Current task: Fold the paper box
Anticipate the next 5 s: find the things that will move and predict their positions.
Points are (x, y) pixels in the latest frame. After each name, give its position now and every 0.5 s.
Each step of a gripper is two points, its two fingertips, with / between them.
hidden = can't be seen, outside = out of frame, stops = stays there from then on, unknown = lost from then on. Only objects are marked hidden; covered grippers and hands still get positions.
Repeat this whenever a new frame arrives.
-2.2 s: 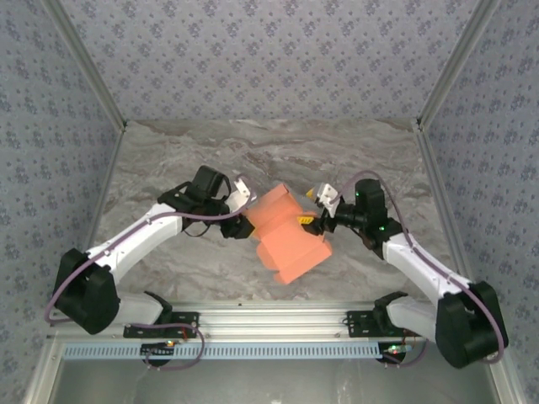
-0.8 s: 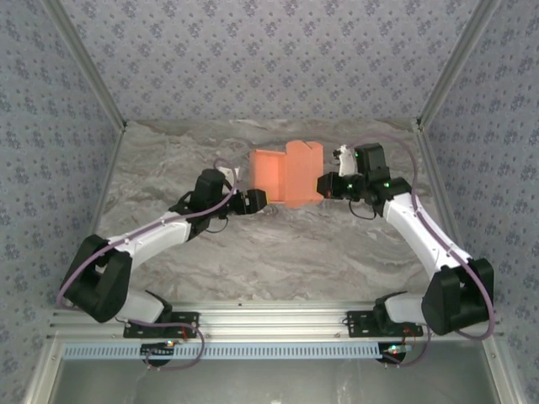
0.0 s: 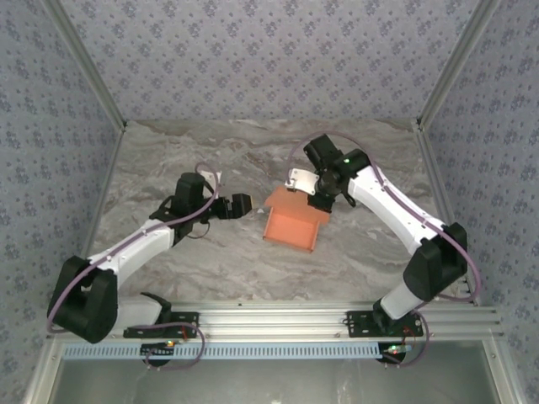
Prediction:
orange paper box: (296, 218) (296, 223) (296, 223) (296, 223) (297, 222) (299, 223) (300, 224) (302, 224) stops
robot's left gripper: (229, 203)/(250, 201) (240, 206)/(258, 208) (256, 191)/(274, 202) (260, 200)/(273, 210) (266, 203)/(274, 208) (274, 209)/(279, 212) (276, 212)/(281, 215) (279, 217)/(284, 219) (279, 209)/(288, 212) (282, 215)/(290, 217) (280, 219)/(290, 221)
robot's right gripper: (315, 200)/(315, 199) (304, 201)/(310, 186) (337, 203)/(351, 204) (318, 221)/(331, 220) (319, 216)/(329, 215) (316, 216)/(323, 216) (317, 222)/(324, 222) (319, 227)/(325, 227) stops

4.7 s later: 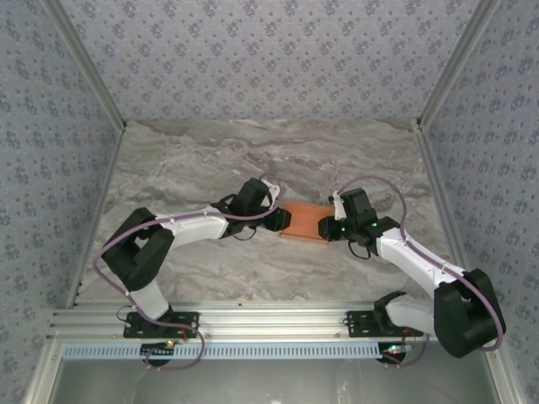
orange paper box: (306, 223) (306, 221) (307, 220) (307, 218) (309, 215) (311, 215) stops
robot's left gripper: (282, 217)/(290, 219) (277, 212)/(290, 217) (274, 203)/(289, 210) (280, 201)/(289, 205) (284, 198)/(289, 201) (287, 202)/(293, 203) (292, 202)/(297, 204) (286, 220)/(291, 221) (282, 218)/(291, 220) (269, 218)/(285, 223) (269, 175)/(291, 180)
robot's right gripper: (320, 228)/(326, 227) (321, 227)/(328, 227) (320, 226)/(332, 226) (325, 221)/(338, 221) (324, 219)/(334, 219) (324, 219)/(332, 219) (324, 219)/(332, 219) (326, 224)/(335, 225) (330, 224)/(343, 225) (338, 207)/(353, 211) (335, 201)/(353, 203)

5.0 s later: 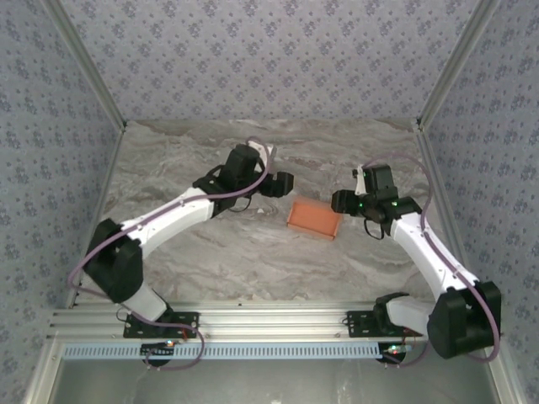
orange paper box: (314, 218) (311, 220) (307, 221) (303, 222) (300, 222) (299, 221) (297, 218) (294, 215) (293, 213) (301, 214) (301, 225)
robot's left gripper: (267, 175)/(290, 180) (276, 203)/(293, 210) (273, 215)/(289, 221) (273, 215)/(284, 217) (272, 214)/(281, 214) (275, 213)/(280, 212) (273, 210)/(276, 209) (272, 210)/(275, 209) (263, 205)/(274, 203) (266, 210)/(275, 240) (271, 214)/(271, 245)
robot's right gripper: (335, 201)/(353, 203) (334, 209)/(350, 211) (330, 224)/(343, 227) (326, 215)/(338, 220) (322, 216)/(333, 228) (317, 212)/(325, 226) (315, 212)/(323, 225) (308, 212)/(315, 223) (309, 213)/(313, 221) (317, 210)/(321, 219) (319, 224)/(323, 234)

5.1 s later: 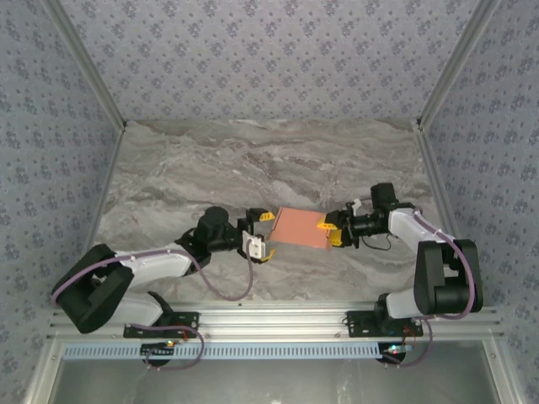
orange paper box: (301, 228) (300, 229) (297, 227) (294, 226) (293, 225) (291, 224) (289, 224) stops
robot's left gripper: (273, 219)/(273, 248) (279, 222)/(280, 242) (275, 223)/(276, 237) (275, 220)/(277, 235) (265, 218)/(269, 232) stops
robot's right gripper: (318, 227)/(321, 237) (317, 228)/(320, 238) (313, 227)/(317, 237) (316, 219)/(322, 234) (330, 204)/(339, 215) (309, 201)/(318, 201) (311, 207)/(317, 205) (312, 210)/(313, 210) (309, 210)/(310, 210) (310, 210)/(311, 209) (311, 215)/(312, 215)

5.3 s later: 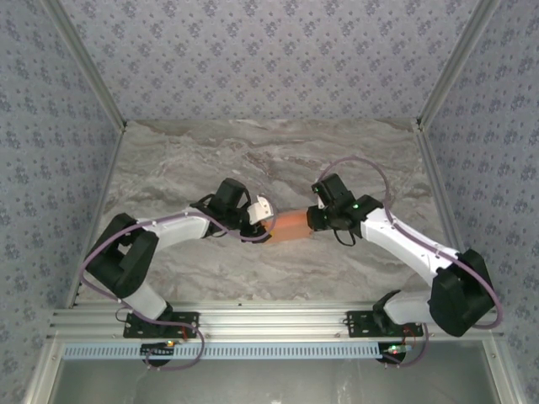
robot's left gripper: (269, 221)/(272, 234) (271, 223)/(272, 236) (272, 228)/(272, 241) (271, 222)/(272, 239) (247, 187)/(264, 208) (244, 202)/(262, 221) (254, 199)/(266, 215) (251, 197)/(265, 214) (255, 192)/(267, 205) (258, 194)/(268, 204) (253, 196)/(263, 206)
robot's right gripper: (312, 219)/(318, 218) (308, 224)/(322, 211) (302, 244)/(305, 216) (304, 242)/(305, 226) (301, 233)/(305, 219) (301, 233)/(305, 220) (301, 233)/(306, 220) (301, 234)/(306, 222) stops

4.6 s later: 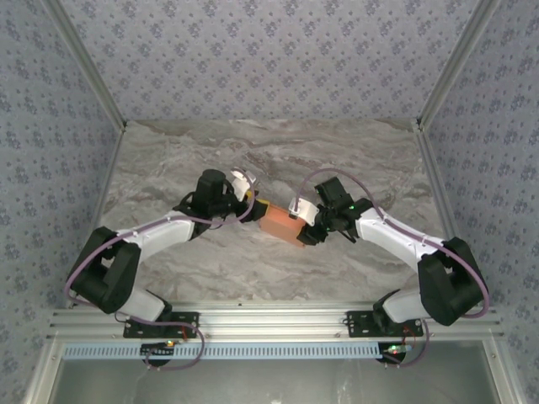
robot's left gripper: (258, 194)/(268, 204) (254, 197)/(263, 207) (256, 204)/(264, 212) (261, 204)/(263, 205) stops
robot's right gripper: (298, 236)/(303, 223) (299, 237)/(304, 224) (300, 237)/(304, 225) (300, 237)/(304, 225) (300, 237)/(304, 225) (299, 236)/(304, 225) (298, 236)/(303, 224) (298, 236)/(303, 224) (298, 236)/(303, 223) (296, 236)/(303, 221) (306, 228)/(316, 210)

